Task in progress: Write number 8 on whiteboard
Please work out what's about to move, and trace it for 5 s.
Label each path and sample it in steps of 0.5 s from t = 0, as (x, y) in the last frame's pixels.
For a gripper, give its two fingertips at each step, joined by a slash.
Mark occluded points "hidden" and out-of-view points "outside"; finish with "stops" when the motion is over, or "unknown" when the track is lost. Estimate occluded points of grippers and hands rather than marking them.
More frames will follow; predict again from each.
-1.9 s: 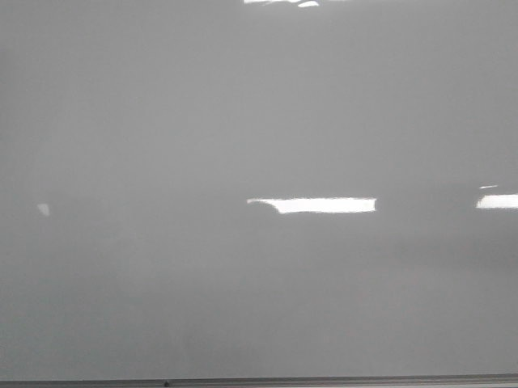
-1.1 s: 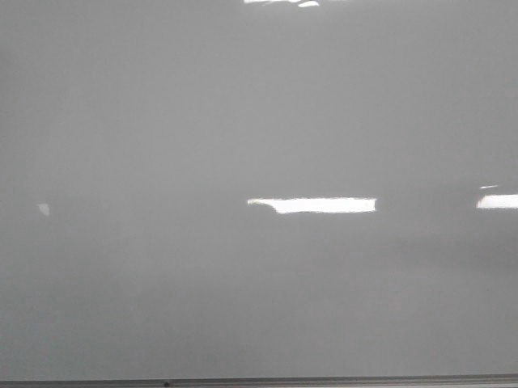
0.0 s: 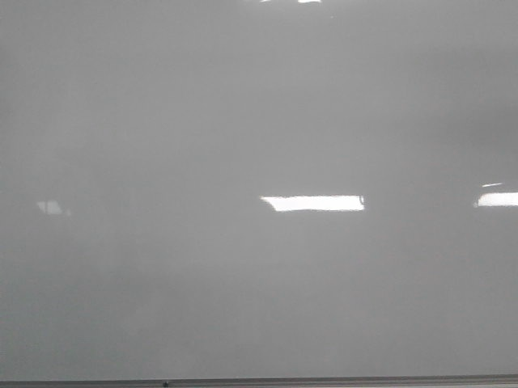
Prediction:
whiteboard marker with taped red piece: hidden hidden hidden hidden hidden hidden (15, 27) (128, 57) (234, 116) (241, 121) (270, 111)
robot's left gripper: outside outside outside outside outside outside outside (86, 100)/(86, 107) (176, 181)/(173, 193) (185, 177)/(182, 188) (184, 177)/(181, 190)
robot's right gripper: outside outside outside outside outside outside outside outside (376, 116)/(371, 91) (280, 97)/(292, 80) (280, 88)/(285, 82)

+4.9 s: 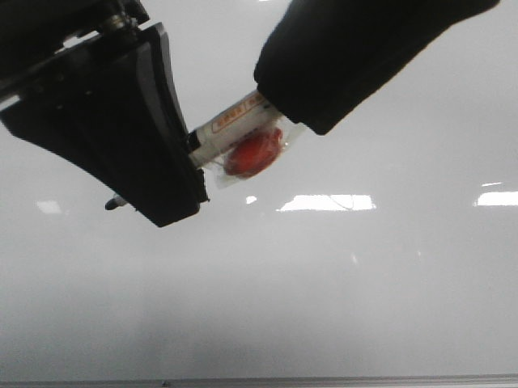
whiteboard marker with taped red piece: (241, 122) (348, 80) (432, 38) (441, 15) (382, 42) (342, 72) (345, 65) (349, 59) (381, 4) (322, 0) (305, 0)
robot's left gripper: (184, 178)/(181, 189) (196, 128)/(196, 163) outside outside outside outside outside outside outside outside outside
robot's right gripper: (280, 87)/(285, 81) (284, 86)/(289, 81) outside outside (401, 9)/(418, 9) (400, 63)/(416, 63) (358, 100)/(374, 98) (370, 39)/(386, 39) outside outside outside

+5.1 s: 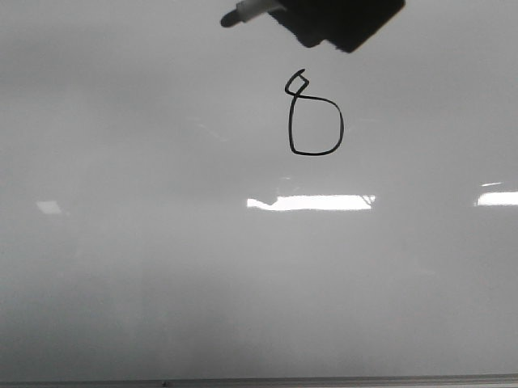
whiteboard marker with taped red piece: (303, 0) (305, 0) (50, 4) hidden hidden hidden hidden hidden hidden hidden hidden
robot's left gripper: outside outside/(353, 1) (14, 21)/(22, 27) outside outside outside outside outside stops

